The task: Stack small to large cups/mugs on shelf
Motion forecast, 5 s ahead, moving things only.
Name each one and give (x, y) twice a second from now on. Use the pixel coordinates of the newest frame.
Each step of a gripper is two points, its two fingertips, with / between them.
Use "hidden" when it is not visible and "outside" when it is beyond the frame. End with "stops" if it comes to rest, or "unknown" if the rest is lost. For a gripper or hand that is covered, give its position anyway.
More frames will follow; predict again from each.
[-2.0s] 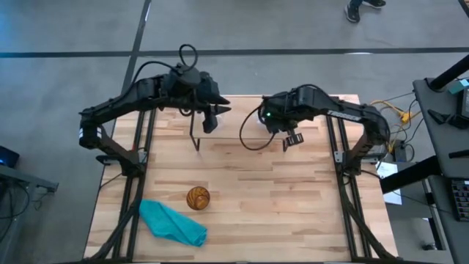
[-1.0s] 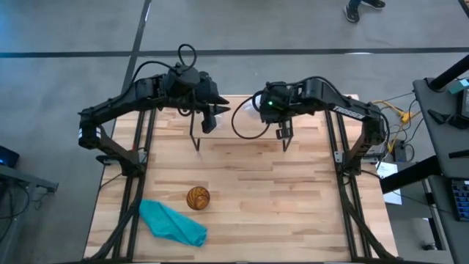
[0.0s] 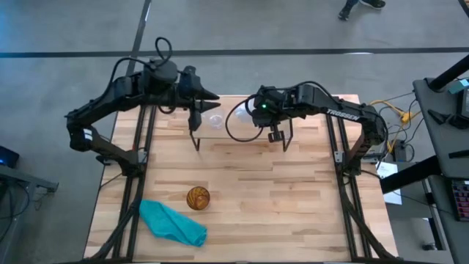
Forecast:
robot's left gripper: (219, 98)/(220, 102) (224, 101)/(225, 106) (229, 103)/(229, 108) (236, 110)/(237, 114) (237, 108)/(238, 112) (240, 111)/(241, 115) (241, 111)/(242, 115) (241, 111)/(242, 117) (241, 110)/(242, 116) (241, 108)/(242, 115) (244, 110)/(246, 117)

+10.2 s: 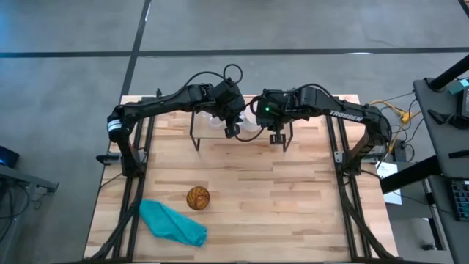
robot's left gripper: (242, 118)/(242, 119) (238, 118)/(239, 120) (238, 117)/(239, 121) (235, 110)/(237, 117) (217, 119)/(218, 126) (197, 154)/(197, 161) (194, 176)/(194, 183) (193, 180)/(193, 187) (195, 182)/(196, 188) stops
robot's right gripper: (265, 122)/(265, 120) (267, 123)/(267, 120) (267, 123)/(267, 121) (267, 123)/(267, 121) (271, 134)/(272, 132) (251, 170)/(250, 167) (241, 190)/(239, 187) (234, 194)/(234, 191) stops

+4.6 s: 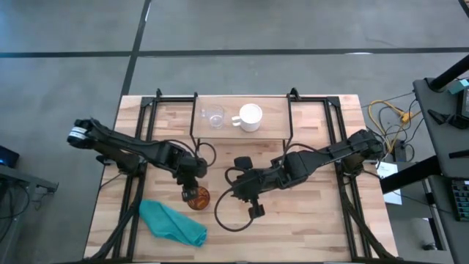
amber striped glass: (198, 198) (201, 199) (203, 200) (211, 198) (215, 197) (216, 197) (219, 197) (223, 197) stops
robot's left gripper: (196, 183)/(197, 189) (199, 185)/(200, 191) (203, 191)/(203, 192) (212, 188)/(212, 188) (215, 187)/(215, 187) (215, 186)/(215, 186) (215, 185)/(215, 186) (220, 184)/(220, 184) (225, 184)/(225, 184) stops
robot's right gripper: (231, 195)/(230, 192) (231, 195)/(230, 192) (232, 196)/(231, 193) (228, 209)/(226, 206) (221, 207)/(220, 204) (223, 205)/(220, 198) (232, 202)/(226, 195) stops

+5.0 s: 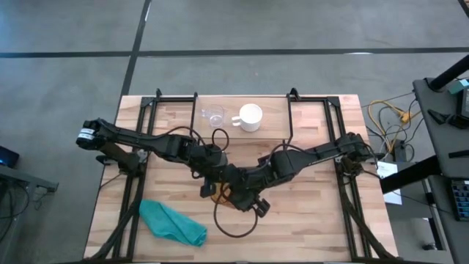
amber striped glass: (223, 194) (223, 191) (224, 188) (225, 188) (225, 188) (226, 187) (228, 184) (232, 184) stops
robot's left gripper: (225, 182)/(225, 183) (224, 183)/(224, 183) (225, 176)/(225, 176) (224, 173)/(224, 173) (225, 173)/(226, 173) (226, 173)/(226, 173) (227, 169)/(227, 169) (231, 173)/(231, 173) (234, 176)/(234, 176) stops
robot's right gripper: (233, 201)/(228, 195) (229, 201)/(225, 195) (228, 196)/(225, 190) (229, 196)/(226, 190) (229, 196)/(226, 190) (228, 197)/(225, 191) (231, 195)/(228, 189) (237, 198)/(235, 192) stops

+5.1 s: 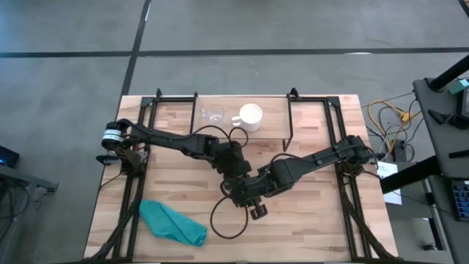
robot's left gripper: (237, 175)/(238, 178) (239, 174)/(241, 177) (232, 165)/(232, 168) (199, 139)/(199, 142) (196, 133)/(196, 137) (201, 135)/(200, 139) stops
robot's right gripper: (239, 197)/(236, 190) (247, 201)/(245, 194) (252, 204)/(251, 197) (246, 201)/(243, 195) (249, 199)/(246, 194) (247, 196)/(245, 191) (246, 191)/(245, 190) (251, 186)/(251, 185) (261, 164)/(261, 164) (261, 137)/(261, 136) (262, 138)/(262, 137)

